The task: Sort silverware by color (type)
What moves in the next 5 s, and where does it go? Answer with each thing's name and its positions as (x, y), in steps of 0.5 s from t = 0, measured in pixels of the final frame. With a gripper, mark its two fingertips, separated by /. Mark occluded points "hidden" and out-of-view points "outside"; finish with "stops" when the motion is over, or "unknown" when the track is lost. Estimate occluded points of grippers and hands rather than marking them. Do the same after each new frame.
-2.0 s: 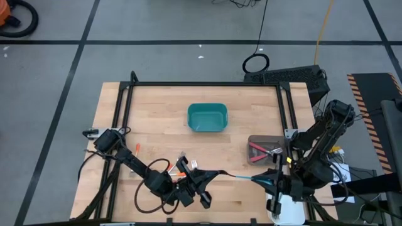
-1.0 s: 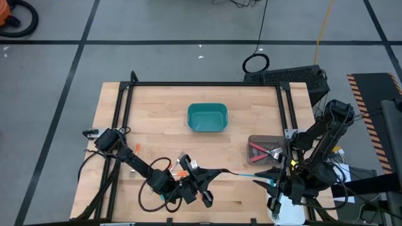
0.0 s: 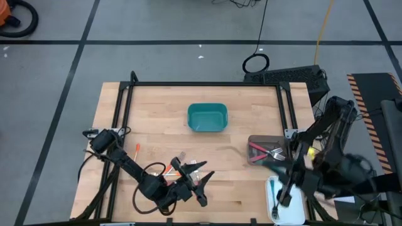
teal-handled fork: (253, 159) (258, 132) (249, 158) (261, 152) (278, 169) (286, 181) (284, 185) (282, 190) (280, 191) (280, 193) (281, 201)
robot's right gripper: (262, 163)/(262, 163) (274, 128)/(274, 128) (262, 159)/(262, 158) (268, 153)/(268, 152) (281, 165)/(281, 165) (288, 177)/(288, 177) (287, 181)/(287, 180) (284, 186)/(284, 185) (283, 192)/(283, 191) (284, 192)/(283, 191) (285, 196)/(284, 188)

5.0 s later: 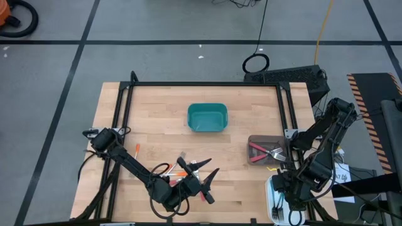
robot's left gripper: (212, 158)/(219, 167) (213, 157)/(220, 166) (214, 156)/(221, 164) (214, 157)/(221, 166) (222, 166)/(227, 176) (209, 165)/(213, 175) (201, 168)/(205, 177) (193, 166)/(196, 174) (194, 163)/(197, 171) (200, 163)/(202, 171) (198, 168)/(202, 177)
robot's right gripper: (285, 196)/(284, 188) (283, 198)/(282, 185) (275, 189)/(273, 176) (254, 184)/(254, 172) (242, 198)/(241, 188) (240, 194)/(239, 186) (229, 193)/(228, 187) (226, 189)/(225, 184) (237, 198)/(235, 192) (241, 201)/(239, 195) (241, 202)/(239, 196)

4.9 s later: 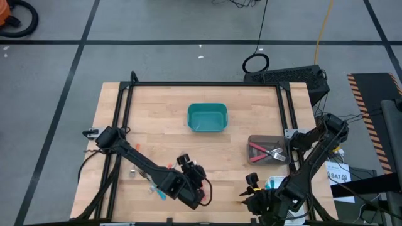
pink-handled fork: (199, 180) (199, 180) (199, 180) (199, 180) (199, 180) (199, 180) (199, 180) (199, 180) (199, 180) (201, 179) (212, 173)
robot's left gripper: (200, 166)/(204, 175) (188, 173)/(190, 182) (167, 180)/(167, 189) (162, 174)/(163, 182) (194, 180)/(194, 185) (199, 174)/(200, 184) (202, 178)/(201, 189) (202, 177)/(200, 187) (203, 178)/(199, 187) (203, 178)/(200, 184) (216, 174)/(216, 175)

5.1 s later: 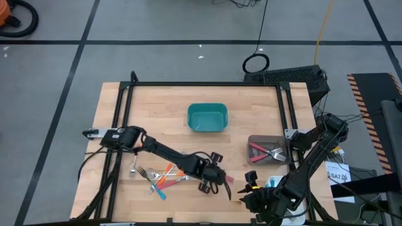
pink-handled fork: (215, 172) (215, 173) (215, 173) (216, 173) (217, 173) (218, 173) (220, 175) stops
robot's left gripper: (218, 173)/(218, 174) (222, 168)/(221, 169) (216, 163)/(216, 168) (214, 165)/(213, 171) (215, 170)/(215, 171) (216, 170)/(216, 170) (218, 173)/(218, 173) (217, 168)/(217, 168) (214, 163)/(214, 170) (214, 169)/(213, 175) (211, 178)/(208, 181)
robot's right gripper: (239, 199)/(238, 193) (240, 198)/(239, 193) (245, 201)/(244, 195) stops

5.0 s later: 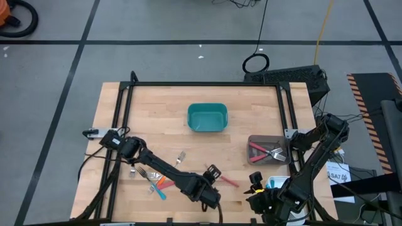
robot's left gripper: (211, 178)/(208, 181) (213, 170)/(211, 174) (212, 168)/(210, 171) (210, 169)/(209, 172) (210, 173)/(210, 173) (212, 175)/(212, 175) (212, 171)/(212, 172) (213, 168)/(213, 168) stops
robot's right gripper: (246, 199)/(244, 193) (248, 201)/(246, 195) (248, 200)/(246, 194) (248, 200)/(246, 194) (249, 199)/(247, 193) (247, 198)/(245, 192) (243, 194)/(243, 187) (243, 189)/(243, 182) (242, 171)/(244, 161) (238, 175)/(240, 164) (237, 181)/(238, 170)

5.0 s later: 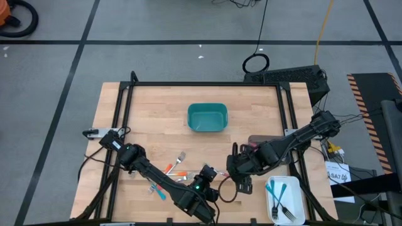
pink-handled fork: (226, 175) (227, 173) (228, 172) (230, 171) hidden hidden (265, 150) stops
robot's left gripper: (213, 166)/(213, 166) (214, 165)/(214, 165) (214, 166)/(214, 166) (217, 165)/(216, 168) (218, 164)/(218, 170) (219, 165)/(220, 172) (218, 171)/(219, 179) (225, 183)/(225, 192) stops
robot's right gripper: (237, 181)/(238, 170) (238, 182)/(239, 171) (241, 178)/(241, 175) (243, 176)/(244, 174) (247, 172)/(247, 171) (257, 161)/(257, 161) (263, 161)/(263, 160) (280, 149)/(280, 148) (288, 148)/(288, 148) (290, 151)/(290, 150) (281, 150)/(282, 144)

